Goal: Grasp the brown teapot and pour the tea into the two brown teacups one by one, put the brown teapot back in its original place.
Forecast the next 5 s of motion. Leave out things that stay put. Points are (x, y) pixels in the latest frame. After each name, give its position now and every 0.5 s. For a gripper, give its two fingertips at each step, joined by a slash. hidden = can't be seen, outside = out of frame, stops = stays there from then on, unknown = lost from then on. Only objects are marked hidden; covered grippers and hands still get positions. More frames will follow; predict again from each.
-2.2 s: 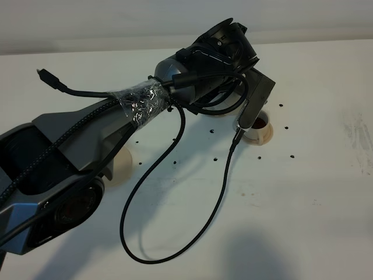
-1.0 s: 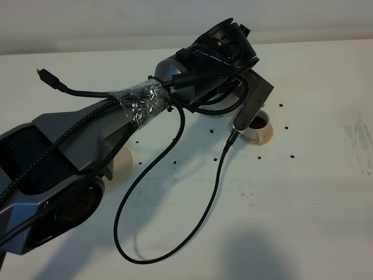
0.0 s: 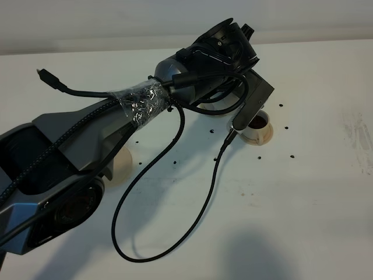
brown teapot: (232, 88) (232, 89) (232, 89) (232, 90) (232, 93) (233, 98) (234, 104) (232, 116) (226, 134) (220, 147) (216, 146)
black gripper: (214, 80)/(219, 85) (214, 81)/(218, 86) (213, 81)/(218, 87) (213, 83)/(217, 89) (211, 89)/(216, 94) (208, 97)/(213, 102) (206, 106)/(212, 112) (204, 119)/(210, 125) (198, 139)/(205, 145) (192, 156)/(200, 161) (188, 157)/(196, 162)

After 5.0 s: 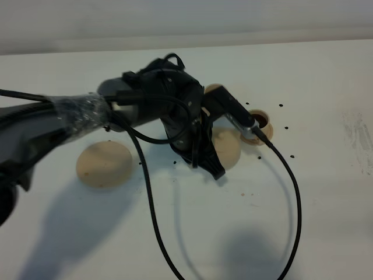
brown teapot: (219, 148) (185, 121) (170, 95) (171, 84) (169, 80) (173, 81) (176, 76) (180, 73) stops
black gripper: (191, 159)/(199, 164) (156, 133)/(163, 138) (141, 101)/(149, 108) (143, 87)/(149, 93) (142, 82)/(148, 88) (145, 82)/(152, 88) (148, 77)/(155, 83) (152, 73)/(158, 79) (152, 73)/(158, 79) stops

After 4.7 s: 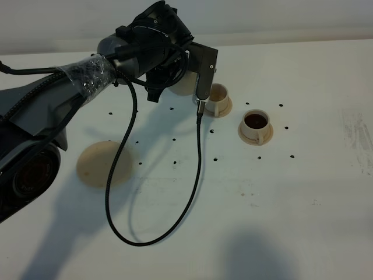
brown teapot: (181, 74) (181, 73) (184, 77) (185, 75) (186, 72) (186, 71) (186, 70) (187, 69) (187, 69) stops
black gripper: (154, 72)/(160, 78) (154, 70)/(160, 76) (158, 72)/(163, 78) (161, 68)/(166, 74) (163, 62)/(169, 68) (165, 59)/(170, 65) (165, 58)/(171, 64) (166, 57)/(172, 62) (167, 55)/(173, 61) (169, 54)/(174, 60) (170, 53)/(175, 59)

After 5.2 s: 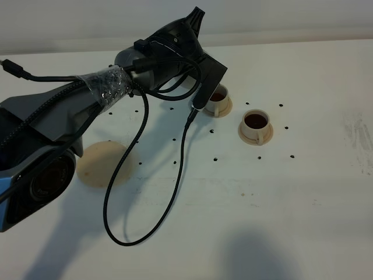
brown teapot: (189, 66) (190, 65) (192, 64) (194, 63) stops
black gripper: (171, 52)/(176, 58) (172, 50)/(177, 56) (174, 48)/(180, 53) (178, 47)/(183, 52) (182, 46)/(187, 52) stops

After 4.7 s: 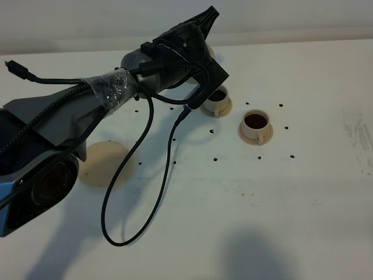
brown teapot: (195, 64) (195, 64) (195, 65) (193, 69) (192, 70) (191, 69) (179, 84) (176, 104) (180, 113) (179, 112) (165, 107)
black gripper: (182, 45)/(188, 51) (181, 47)/(186, 52) (179, 49)/(184, 54) (174, 55)/(179, 60) (169, 61)/(174, 67) (163, 68)/(169, 74) (151, 87)/(158, 93) (149, 112)/(157, 118) (155, 124)/(163, 129) (154, 124)/(162, 128) (139, 119)/(146, 123)

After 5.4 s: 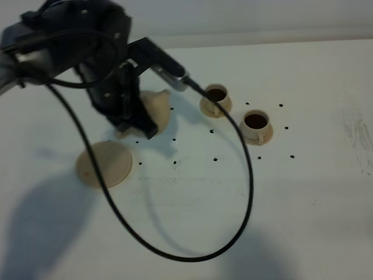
brown teapot: (146, 113) (106, 146) (83, 151) (91, 157) (100, 162) stops
black gripper: (119, 128)/(127, 132) (81, 165)/(90, 168) (62, 173)/(71, 176) (72, 179)/(82, 182) (81, 183)/(91, 186) (81, 185)/(91, 188) (80, 179)/(91, 182) (76, 165)/(91, 169) (55, 157)/(72, 160) (1, 162)/(15, 162) outside

